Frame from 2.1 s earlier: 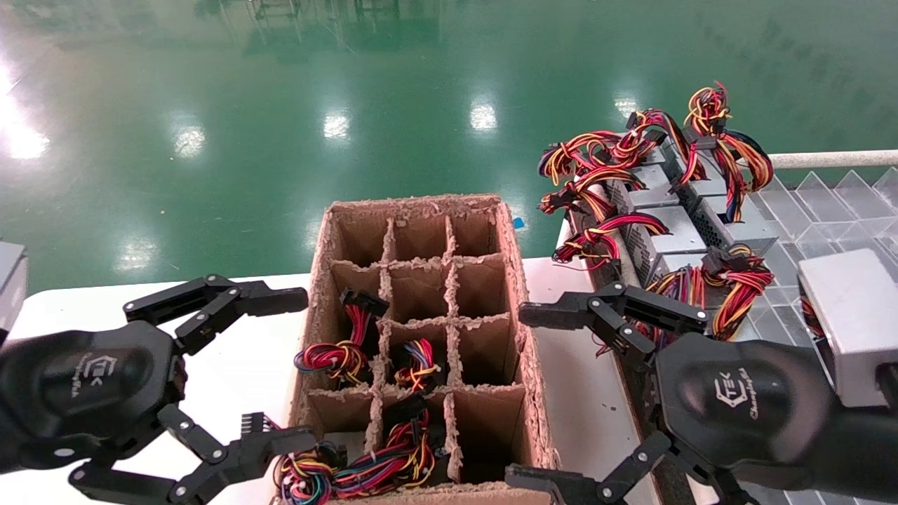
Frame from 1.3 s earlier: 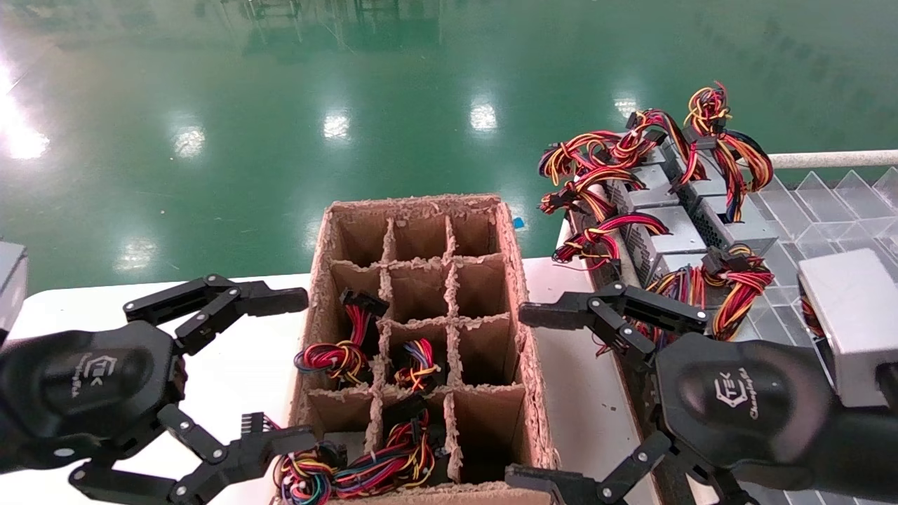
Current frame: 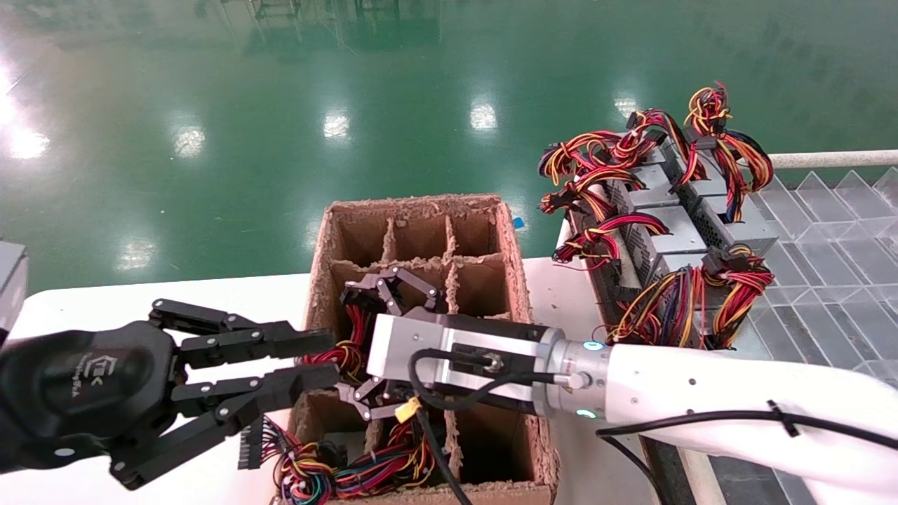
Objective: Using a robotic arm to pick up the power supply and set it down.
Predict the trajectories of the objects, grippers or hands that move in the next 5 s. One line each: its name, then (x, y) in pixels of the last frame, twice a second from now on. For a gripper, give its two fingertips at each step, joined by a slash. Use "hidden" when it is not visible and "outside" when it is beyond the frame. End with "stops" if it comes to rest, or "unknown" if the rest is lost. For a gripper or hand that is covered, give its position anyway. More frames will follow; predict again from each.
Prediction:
grey power supply with coloured cables: (349, 355) (349, 355) (349, 355) (351, 330) (354, 267) (358, 203) (422, 231) (486, 258) (563, 267) (702, 315) (766, 437)
robot's right gripper: (339, 381)/(354, 305) (327, 366)/(343, 303) (321, 375)/(331, 338) (319, 366)/(323, 354) (317, 283)/(320, 277) (327, 105)/(329, 98) (369, 79)/(368, 66) (503, 109)/(502, 97) (648, 114)/(650, 103) (836, 214)/(838, 204) outside

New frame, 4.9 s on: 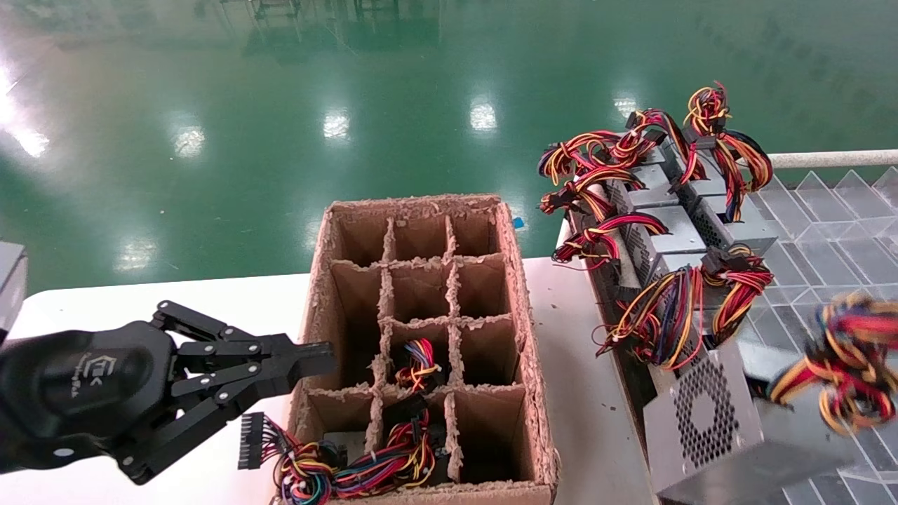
grey power supply with coloured cables: (759, 429) (791, 460) (801, 437) (810, 429) (814, 454) (814, 439) (776, 421) (752, 422) stops
robot's right gripper: outside outside (875, 381)/(875, 374) outside outside outside (818, 369)/(818, 363) (764, 369)/(764, 363) (763, 370)/(764, 354) (767, 398)/(769, 343) (788, 442)/(789, 336)

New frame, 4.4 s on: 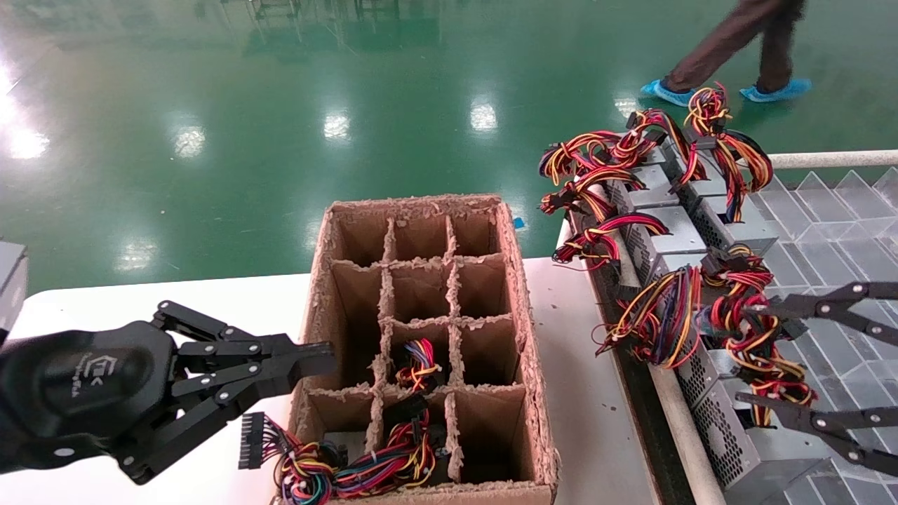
robot's left gripper: (335, 358)/(335, 351) (335, 358)/(335, 351) (335, 358)/(335, 351) (335, 362)/(334, 347) (332, 387)/(328, 326) (319, 419)/(313, 306) (311, 432)/(306, 298) stops
robot's right gripper: (765, 390)/(767, 344) (784, 435)/(785, 339) (768, 458)/(766, 329) (693, 464)/(688, 332) (625, 470)/(621, 337) (566, 476)/(566, 342) (533, 477)/(537, 346) stops

